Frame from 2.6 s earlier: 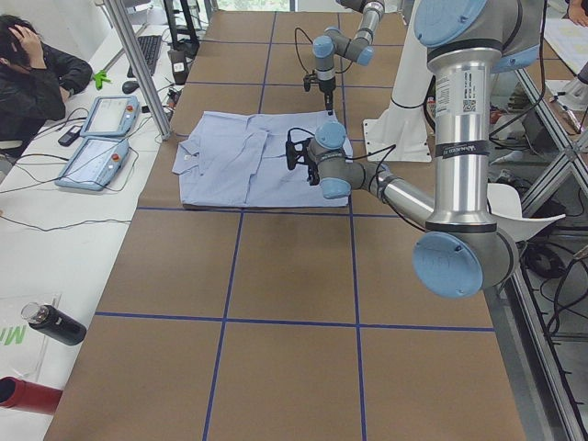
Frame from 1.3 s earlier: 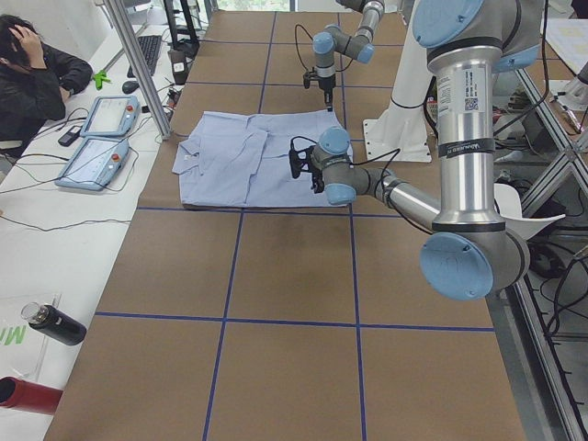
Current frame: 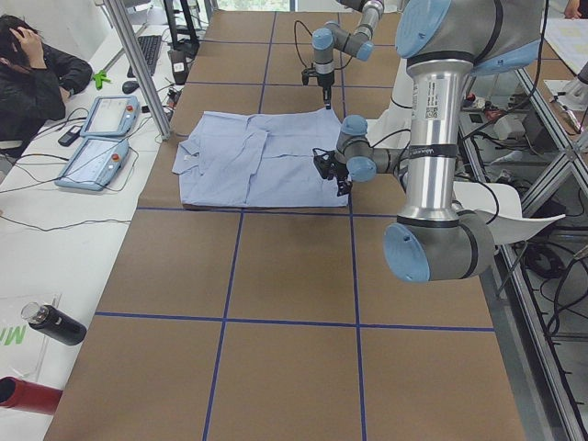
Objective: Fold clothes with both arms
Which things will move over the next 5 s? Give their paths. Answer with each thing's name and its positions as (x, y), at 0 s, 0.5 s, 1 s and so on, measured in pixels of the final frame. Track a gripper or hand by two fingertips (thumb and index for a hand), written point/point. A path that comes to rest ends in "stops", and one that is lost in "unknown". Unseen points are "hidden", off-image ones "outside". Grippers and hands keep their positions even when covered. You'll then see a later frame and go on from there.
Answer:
light blue shirt: (262, 160) (262, 160) (262, 160) (262, 160) (262, 160) (262, 160) (263, 160) (263, 159) (264, 157) (272, 151) (281, 145)
robot's left gripper: (339, 195)/(330, 181) (342, 203)/(334, 189) (343, 209)/(335, 195) (348, 207)/(341, 196) (347, 207)/(341, 197) (347, 208)/(341, 198) (346, 207)/(342, 200) (344, 200)/(344, 199) (345, 187)/(345, 187) (346, 175)/(345, 175) (356, 165)/(356, 165)
robot's right gripper: (330, 109)/(330, 109) (329, 109)/(329, 109) (329, 109)/(329, 109) (329, 109)/(329, 109) (328, 109)/(328, 109) (327, 108)/(327, 108) (327, 108)/(327, 108) (326, 107)/(326, 107) (326, 104)/(326, 104) (334, 92)/(334, 92) (342, 82)/(342, 82)

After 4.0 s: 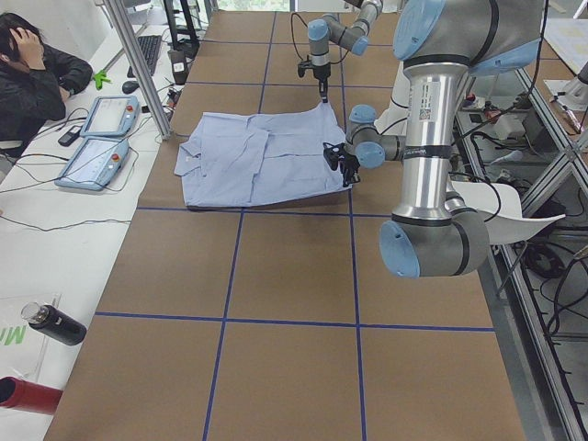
light blue shirt: (264, 157) (272, 151) (281, 145) (282, 144) (279, 145) (275, 146) (269, 146) (264, 146) (260, 147) (258, 146) (255, 145)
human hand on the left: (17, 43)/(11, 29) (18, 43)/(13, 31) (20, 43)/(15, 33) (22, 47)/(16, 39) (24, 53)/(18, 47) (25, 57)/(18, 51) outside outside outside outside outside
human hand on the right: (67, 94)/(62, 101) (67, 94)/(62, 101) (66, 94)/(61, 102) (66, 94)/(61, 102) (67, 94)/(62, 101) (64, 85)/(59, 89) (57, 64)/(52, 59) outside outside outside (70, 67)/(70, 74)
robot's left gripper: (345, 187)/(345, 186) (346, 175)/(346, 174) (357, 165)/(357, 164) (372, 157)/(372, 157) (358, 150)/(358, 149) (326, 151)/(326, 151) (300, 158)/(300, 158) (279, 157)/(279, 157) (262, 159)/(262, 159) (247, 164)/(246, 163) (229, 168)/(229, 168)
robot's right gripper: (326, 103)/(326, 103) (334, 92)/(334, 91) (342, 81)/(342, 81) (351, 73)/(351, 73) (336, 76)/(336, 76) (304, 69)/(304, 69) (285, 69)/(285, 69) (271, 71)/(271, 71) (257, 71)/(257, 71) (244, 72)/(244, 72) (233, 74)/(233, 74)

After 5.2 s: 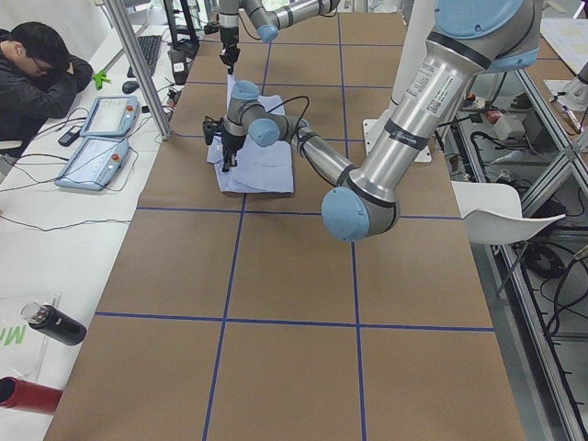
human hand on the left: outside outside outside outside (17, 52)/(8, 56) (13, 53)/(6, 57) (15, 48)/(8, 51) (21, 44)/(16, 43) stops
human hand on the right: (70, 67)/(70, 74) (63, 66)/(58, 60) (64, 76)/(59, 75) (65, 86)/(61, 90) (65, 94)/(61, 101) stops
robot's left gripper: (225, 172)/(225, 172) (219, 175)/(219, 174) (221, 173)/(221, 172) (227, 176)/(226, 169) (227, 175)/(224, 157) (231, 166)/(228, 148) (234, 160)/(231, 141) (236, 155)/(233, 136) stops
robot's right gripper: (232, 75)/(232, 75) (232, 81)/(232, 81) (236, 87)/(236, 87) (237, 88)/(238, 87) (234, 87)/(242, 82) (251, 88)/(260, 82) (269, 93)/(277, 86) (274, 100)/(281, 92) (274, 101)/(278, 92) (272, 104)/(273, 97) (272, 107)/(273, 100)

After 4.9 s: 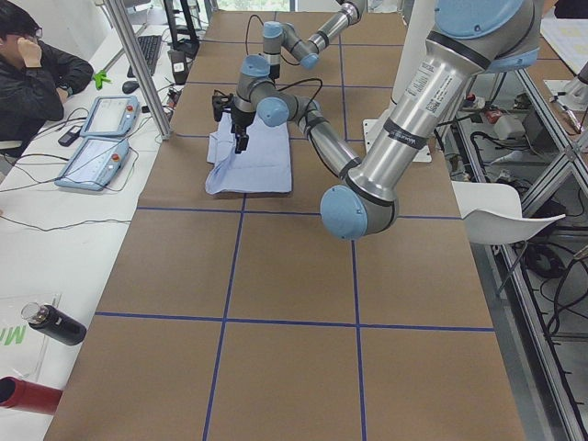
light blue shirt: (251, 148) (251, 148) (251, 147) (253, 146) (266, 135) (281, 128) (296, 122) (311, 117) (318, 115) stops
human hand on the left: (23, 42)/(18, 40) (22, 43)/(17, 38) (20, 44)/(16, 37) (20, 44)/(15, 36) (21, 44)/(17, 36) (18, 46)/(13, 38) (16, 50)/(9, 43) (13, 53)/(5, 47) (13, 55)/(4, 49) (17, 56)/(7, 49) (20, 57)/(10, 50)
robot's left gripper: (237, 153)/(234, 135) (237, 153)/(234, 135) (237, 153)/(233, 135) (236, 153)/(232, 135) (236, 154)/(232, 135) (236, 152)/(233, 133) (237, 151)/(233, 132) (240, 148)/(237, 129) (267, 149)/(264, 130) (301, 151)/(296, 132) (311, 160)/(305, 144)
robot's right gripper: (271, 107)/(272, 100) (273, 106)/(274, 100) (277, 103)/(277, 103) (287, 95)/(287, 95) (303, 85)/(303, 85) (329, 78)/(329, 78) (361, 74)/(361, 74) (374, 72)/(372, 72) (348, 62)/(345, 64) (319, 49)/(316, 52) (313, 49)/(311, 51)

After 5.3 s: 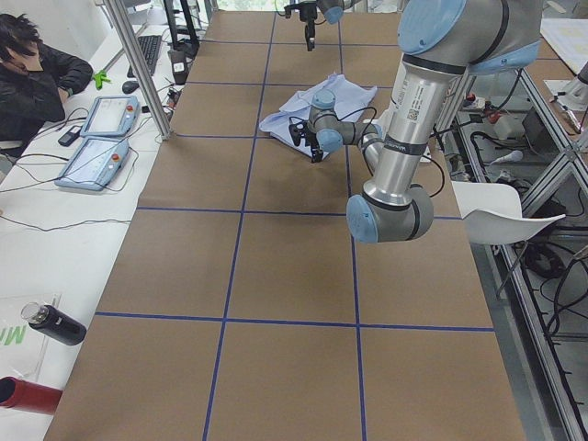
robot's left gripper: (313, 162)/(307, 147) (315, 161)/(310, 148) (318, 162)/(313, 150) (321, 161)/(318, 153) (323, 157)/(320, 152) (322, 155)/(322, 154) (323, 161)/(320, 152) (323, 163)/(318, 153) stops

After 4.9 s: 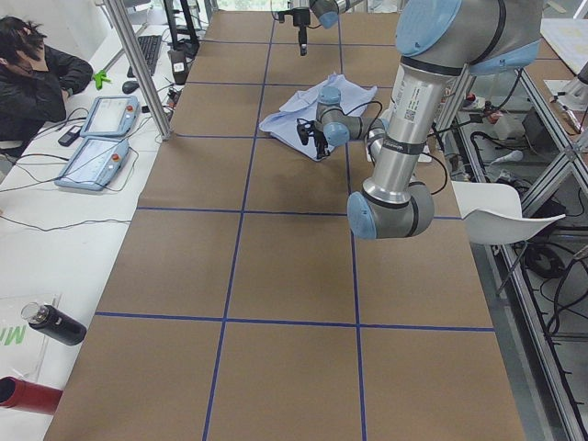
light blue shirt: (318, 115) (315, 116) (309, 118) (296, 122) (283, 125) (274, 128) (271, 129) stops
robot's left gripper: (319, 158)/(319, 158) (312, 147)/(312, 147) (281, 144)/(281, 144) (243, 147)/(243, 147) (219, 143)/(219, 143) (211, 140)/(211, 139) (205, 141)/(205, 135) (205, 149)/(206, 130) (220, 163)/(220, 143) (228, 159)/(228, 139) (228, 157)/(229, 137)
robot's right gripper: (305, 55)/(304, 57) (305, 55)/(304, 57) (305, 55)/(304, 57) (305, 55)/(304, 56) (304, 55)/(304, 56) (304, 55)/(303, 56) (299, 57)/(299, 57) (290, 74)/(289, 70) (278, 95)/(277, 86) (277, 112)/(274, 100) (285, 119)/(281, 105)

